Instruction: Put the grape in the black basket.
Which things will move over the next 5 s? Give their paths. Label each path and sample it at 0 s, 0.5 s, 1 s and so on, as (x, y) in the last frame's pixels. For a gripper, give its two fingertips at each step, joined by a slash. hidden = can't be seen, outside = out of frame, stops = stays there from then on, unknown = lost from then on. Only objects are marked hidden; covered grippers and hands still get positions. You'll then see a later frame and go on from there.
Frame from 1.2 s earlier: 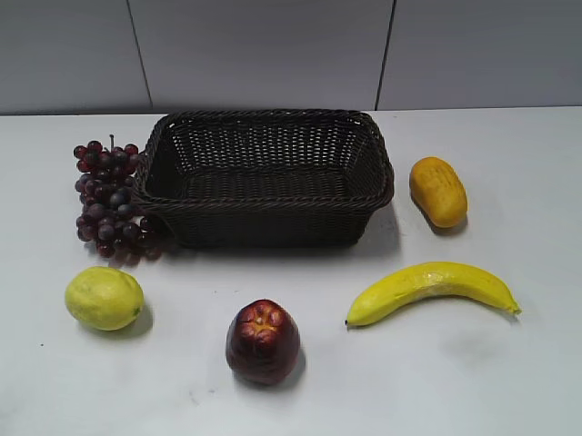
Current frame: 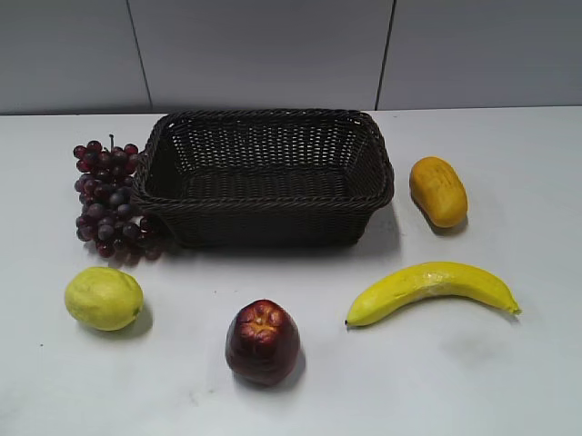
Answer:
bunch of purple grapes: (112, 200) (112, 200) (112, 200) (112, 200) (112, 200) (110, 198) (91, 146) (108, 57) (191, 68) (220, 160) (216, 169)
robot's left gripper: outside outside outside (36, 150)/(87, 152) (82, 200)/(127, 203) (101, 200)/(118, 202) (76, 146)/(92, 147) outside outside (225, 134)/(236, 138) (214, 134)/(252, 150)

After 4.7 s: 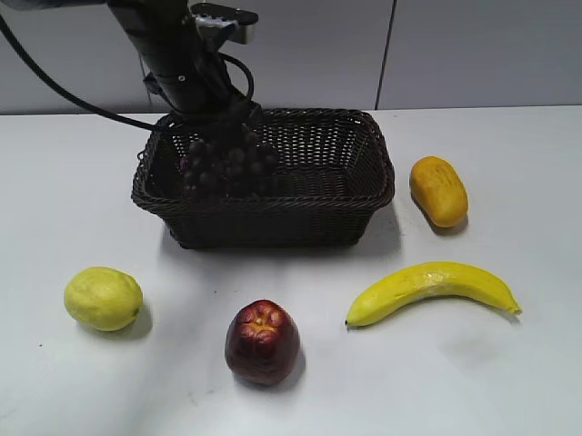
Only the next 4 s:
bunch of purple grapes: (226, 166) (208, 171) stops
robot's left gripper: (229, 144)/(242, 149) (182, 102)/(224, 116) outside outside outside stops

